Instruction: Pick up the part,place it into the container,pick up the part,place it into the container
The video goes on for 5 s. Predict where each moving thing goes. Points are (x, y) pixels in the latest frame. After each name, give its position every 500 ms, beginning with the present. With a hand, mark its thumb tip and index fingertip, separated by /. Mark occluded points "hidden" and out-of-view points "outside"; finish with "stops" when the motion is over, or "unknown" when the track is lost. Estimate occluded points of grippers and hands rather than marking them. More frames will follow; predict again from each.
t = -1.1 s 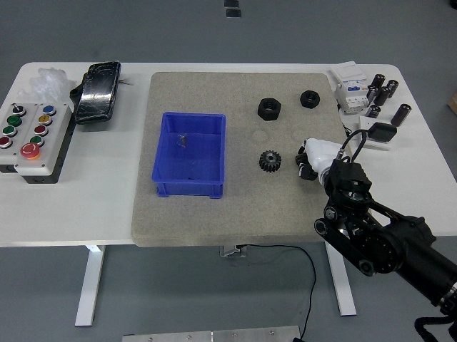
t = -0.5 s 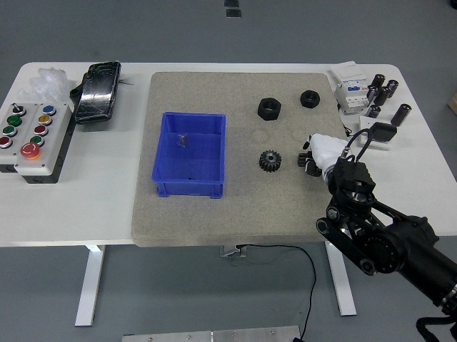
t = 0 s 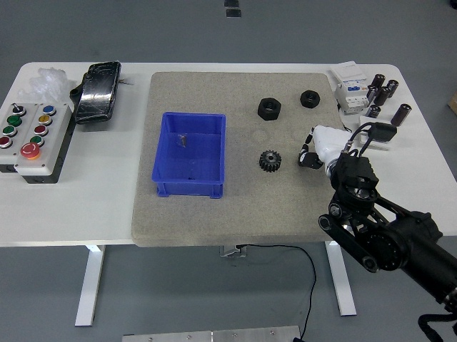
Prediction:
small black gear: (304, 160) (304, 160) (305, 160) (299, 155) (257, 138) (192, 158) (169, 166) stops
large black gear: (270, 161) (270, 161) (270, 161) (270, 161) (270, 161) (270, 161) (270, 161) (270, 161) (270, 161) (270, 154) (226, 142)
white and black robot hand: (305, 148)/(306, 143) (285, 166)/(303, 147) (293, 168)/(305, 151) (294, 162)/(297, 149) (252, 148)/(254, 134) (199, 162)/(201, 143) (227, 157)/(236, 138) (250, 162)/(265, 142) (249, 171)/(271, 148) (260, 162)/(271, 143) (219, 154)/(225, 130)

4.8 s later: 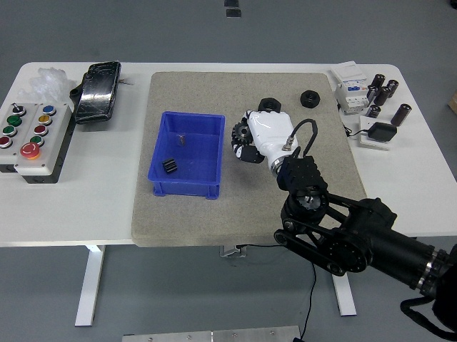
large black gear: (243, 133) (200, 154) (199, 154) (203, 158) (195, 161) (189, 162) stops
white and black robot hand: (234, 143)/(243, 122) (195, 170)/(198, 141) (196, 167)/(199, 140) (196, 162)/(205, 126) (241, 117)/(263, 84) (336, 87)/(360, 69) (416, 87)/(435, 79) (448, 85)/(456, 79) outside (456, 102)/(450, 107) (416, 118)/(414, 101)

